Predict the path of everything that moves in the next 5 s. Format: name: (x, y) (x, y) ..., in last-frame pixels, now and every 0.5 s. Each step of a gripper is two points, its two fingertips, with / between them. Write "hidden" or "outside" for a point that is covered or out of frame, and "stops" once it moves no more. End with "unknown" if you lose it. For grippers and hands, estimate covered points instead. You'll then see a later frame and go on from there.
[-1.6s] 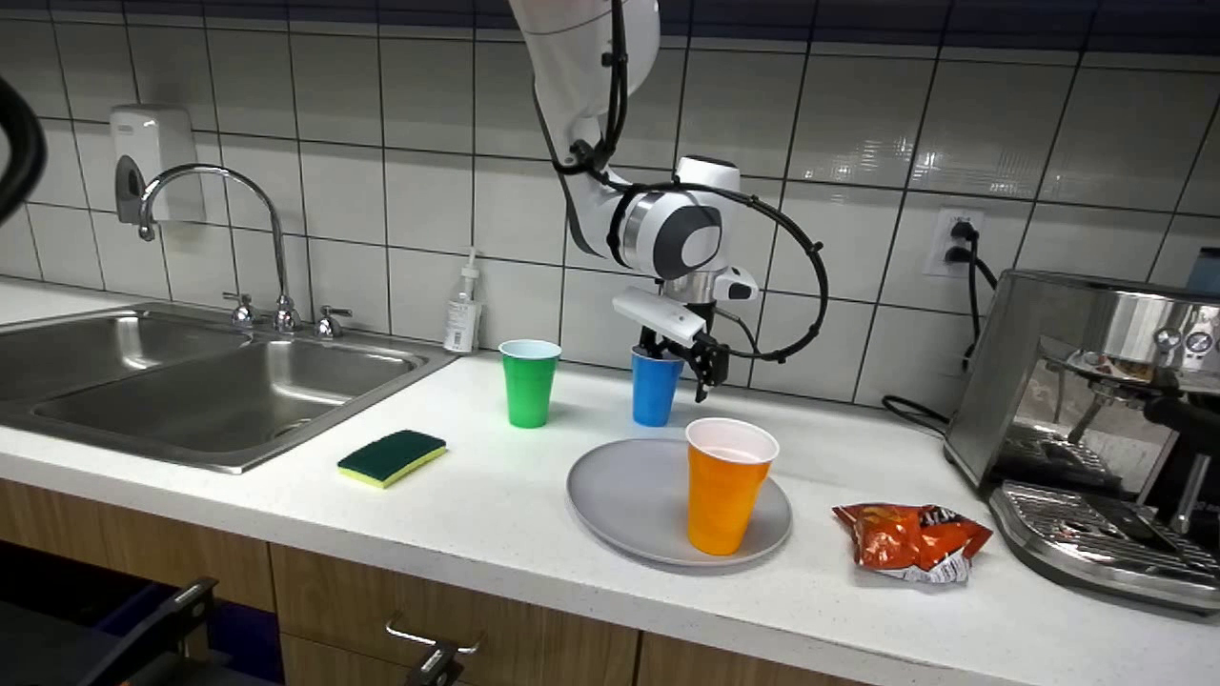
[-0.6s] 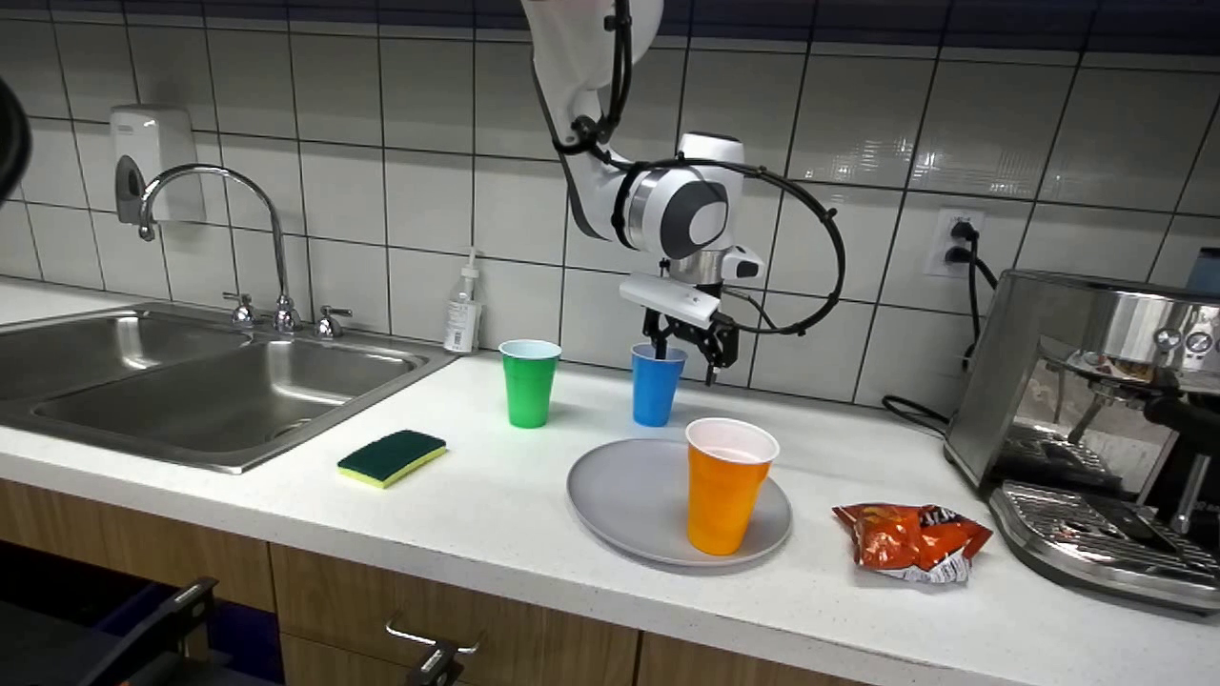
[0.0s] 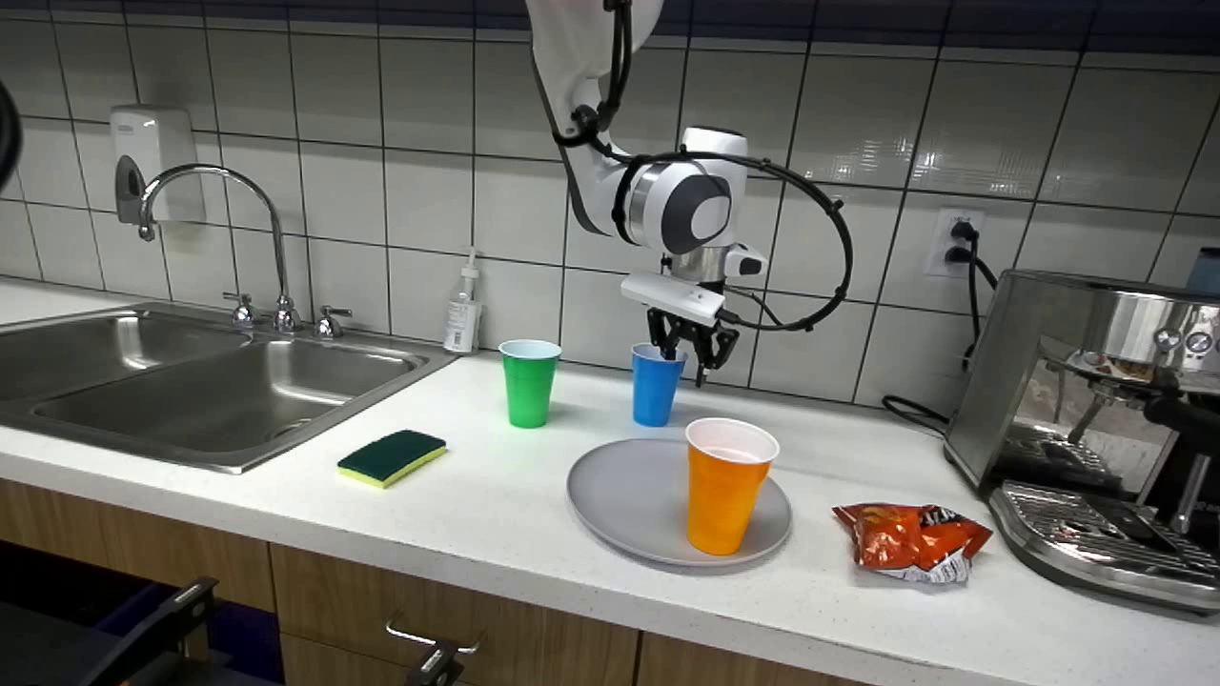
blue plastic cup: (654, 385) (655, 378) (655, 371) (659, 366) (663, 364) (671, 385) (678, 400) (676, 409) (674, 417) stops
gripper: (700, 386)/(669, 375) (684, 383)/(681, 382) (682, 368)/(680, 368) (688, 362)/(686, 361) (694, 362)/(691, 361) (702, 379)/(700, 379) (712, 394)/(709, 393) (713, 403)/(710, 402) (707, 412)/(704, 411) (718, 416)/(693, 407) (742, 399)/(681, 380)

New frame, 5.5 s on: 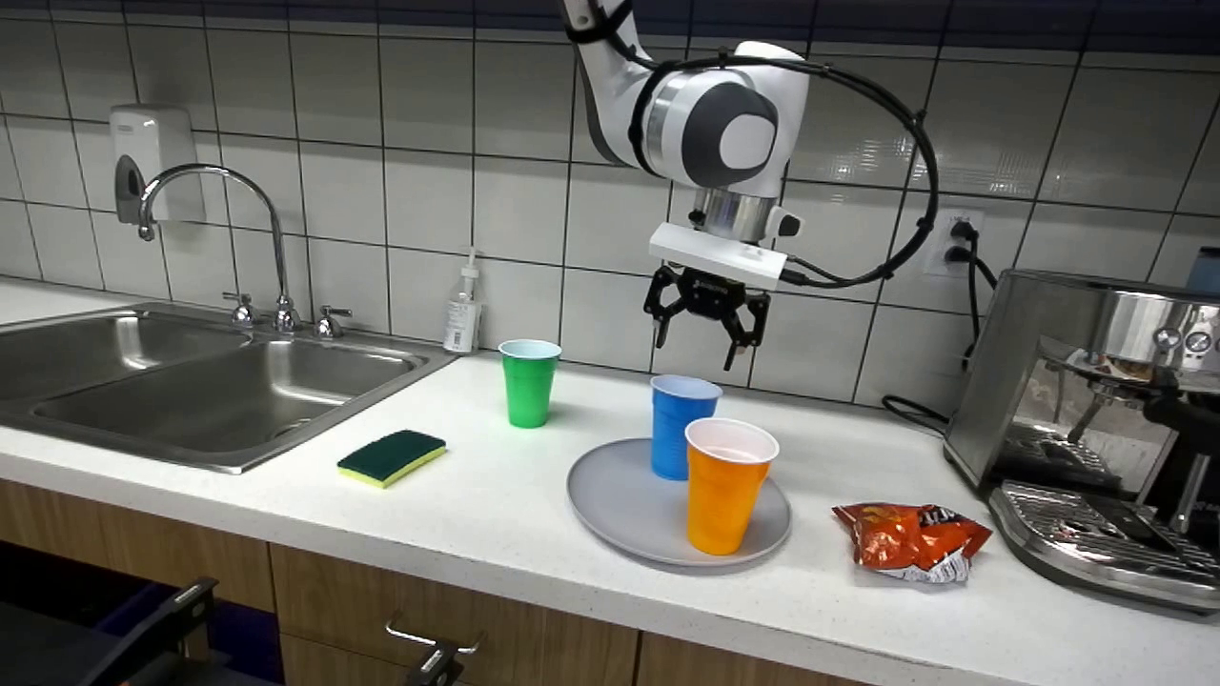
gripper: (726, 369)/(663, 351) (683, 349)/(624, 332) (648, 345)/(591, 329) (621, 351)/(566, 335) (621, 353)/(566, 338) (621, 353)/(565, 338) (614, 353)/(558, 338) (602, 357)/(546, 343) (596, 368)/(539, 356) (591, 372)/(534, 362) (580, 372)/(524, 360)

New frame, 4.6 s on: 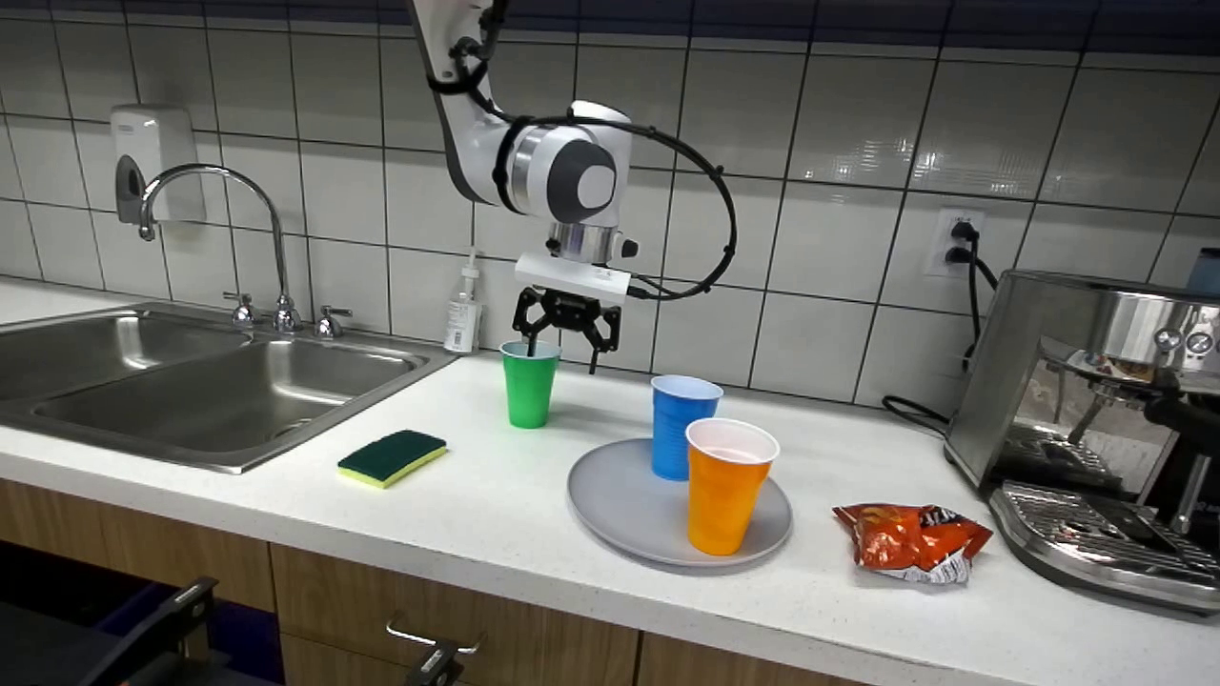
green plastic cup: (528, 381) (528, 381) (528, 381) (524, 381) (520, 377) (514, 365) (509, 354) (523, 351) (544, 351) (566, 363) (587, 377)
gripper: (590, 372)/(533, 362) (579, 373)/(523, 360) (575, 376)/(523, 364) (558, 377)/(537, 372) (548, 373)/(546, 373) (555, 365)/(553, 364) (544, 347)/(541, 346) (530, 341)/(527, 340) (568, 345)/(565, 344) (594, 358)/(592, 357) (613, 373)/(611, 372)

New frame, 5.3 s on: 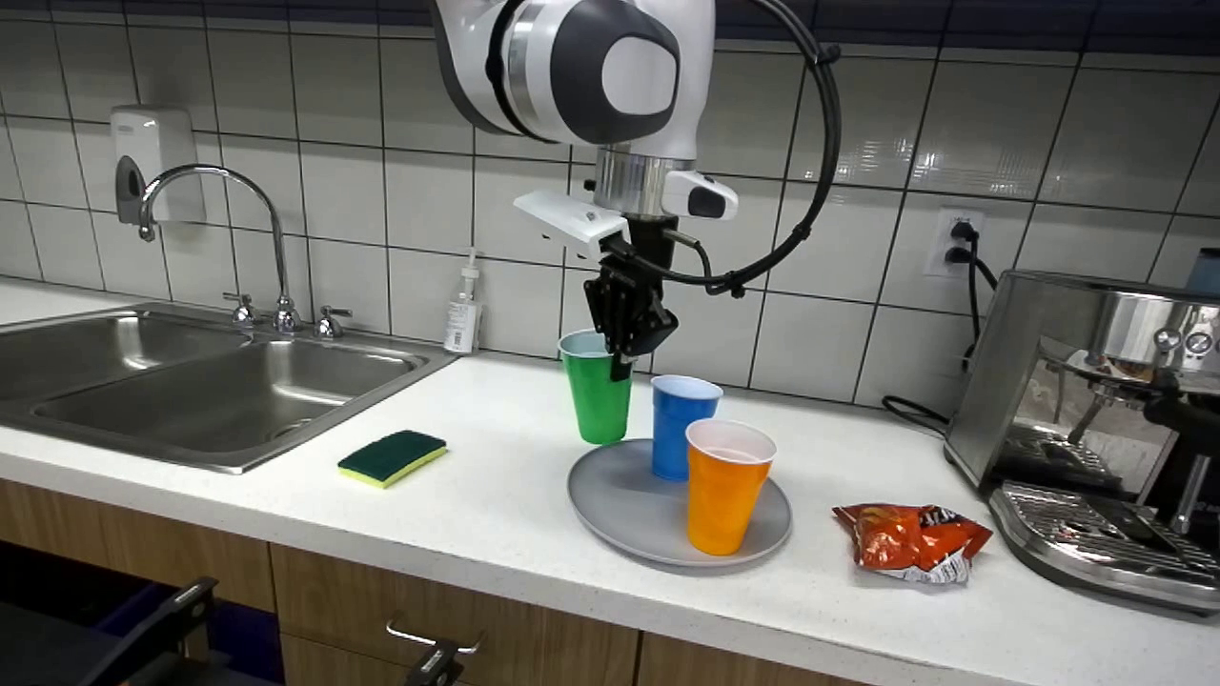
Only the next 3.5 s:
green plastic cup: (599, 385) (603, 402) (616, 424) (621, 441) (621, 448) stops
gripper: (619, 380)/(617, 378) (622, 397)/(620, 396) (635, 420)/(633, 418) (637, 436)/(635, 435) (643, 444)/(625, 427) (655, 444)/(613, 408) (652, 406)/(606, 372) (623, 367)/(562, 337)

